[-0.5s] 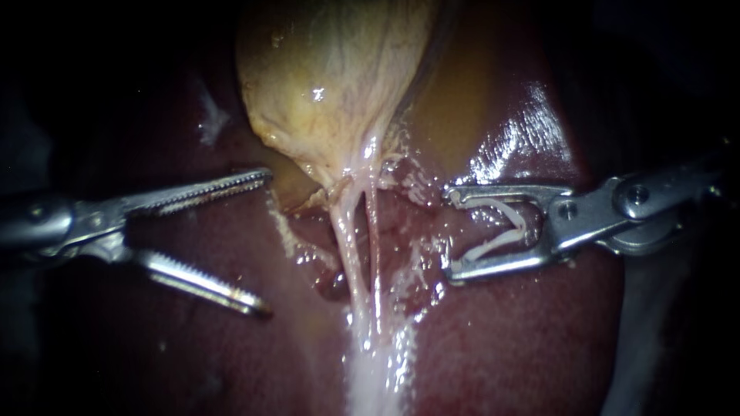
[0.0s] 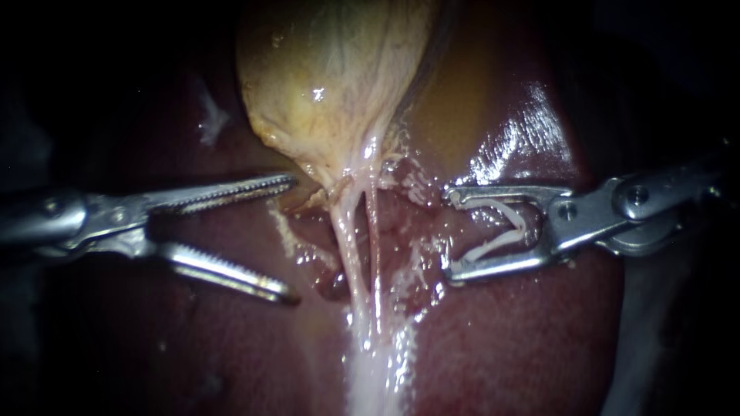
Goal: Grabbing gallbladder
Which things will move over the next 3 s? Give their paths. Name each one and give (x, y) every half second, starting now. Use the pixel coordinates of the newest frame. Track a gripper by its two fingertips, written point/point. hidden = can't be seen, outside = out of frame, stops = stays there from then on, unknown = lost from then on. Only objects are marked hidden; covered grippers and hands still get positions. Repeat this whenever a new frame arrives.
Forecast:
left gripper: (295, 180)/(297, 299) (339, 179)/(339, 260) (359, 180)/(360, 220) (352, 181)/(353, 196) (328, 168)/(329, 181) (319, 151)/(319, 164) (318, 144)/(318, 157)

